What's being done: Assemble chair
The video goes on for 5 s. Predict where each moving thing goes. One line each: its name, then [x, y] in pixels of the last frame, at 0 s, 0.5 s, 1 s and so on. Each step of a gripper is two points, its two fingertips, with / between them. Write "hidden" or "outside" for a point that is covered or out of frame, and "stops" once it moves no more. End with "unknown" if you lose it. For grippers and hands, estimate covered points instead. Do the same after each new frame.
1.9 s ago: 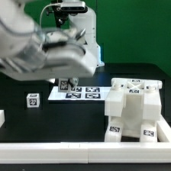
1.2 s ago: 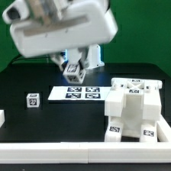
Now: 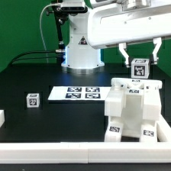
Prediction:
white cube nut with markers: [140, 69] [150, 72] [154, 77] [155, 79] [155, 79] [155, 79] [155, 80] [154, 81] stops
gripper: [135, 65]/[150, 64] [151, 69]/[165, 68] [148, 74]/[162, 73] [149, 76]/[164, 75] [148, 76]/[163, 75] [148, 76]/[162, 74] [147, 79]/[161, 77] [144, 79]/[164, 77] [138, 80]/[169, 77] [135, 75]/[169, 74] [140, 78]/outside

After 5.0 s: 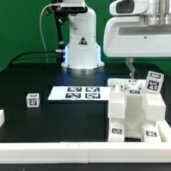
gripper: [140, 78]/outside [140, 83]/outside [149, 84]/[162, 84] [148, 84]/[160, 86] [153, 83]/[161, 86] [149, 82]/[166, 89] [138, 83]/[169, 86] [137, 84]/[169, 85] [147, 85]/[160, 86] [152, 84]/[161, 87] [152, 83]/[162, 88]

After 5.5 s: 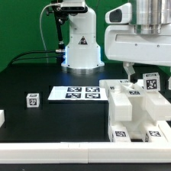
gripper: [137, 83]/[166, 88] [137, 84]/[169, 87] [147, 85]/[159, 87] [151, 85]/[156, 88] [147, 84]/[161, 89] [139, 85]/[169, 89] [146, 87]/[167, 88] [149, 86]/[159, 89] [151, 86]/[157, 90] [142, 83]/[168, 88] [141, 86]/outside

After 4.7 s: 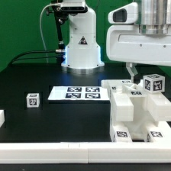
gripper: [140, 84]/[169, 88] [141, 87]/outside [148, 86]/[162, 87] [151, 86]/[160, 89] [150, 85]/[162, 91] [138, 85]/[169, 88] [139, 87]/[167, 88] [146, 87]/[160, 89] [150, 86]/[157, 90] [147, 85]/[161, 93] [140, 86]/[169, 92]

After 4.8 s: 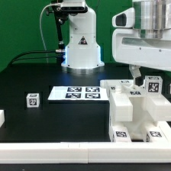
gripper: [141, 86]/[169, 92] [139, 86]/outside [148, 87]/[163, 88] [150, 87]/[159, 89] [153, 87]/[158, 90] [137, 86]/[165, 91] [142, 86]/outside [150, 87]/[164, 88] [148, 87]/[159, 90] [151, 87]/[158, 90] [154, 87]/[154, 90]

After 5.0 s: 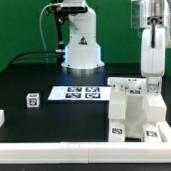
gripper: [154, 87]/[154, 90] [154, 87]/[154, 92] [137, 76]/[140, 83] [124, 69]/[127, 75] [91, 66]/[100, 68] [84, 68]/[100, 70] [56, 72]/[62, 75] [54, 75]/[52, 80] [46, 83]/[42, 90] [34, 86]/[30, 93] [14, 98]/[8, 108]

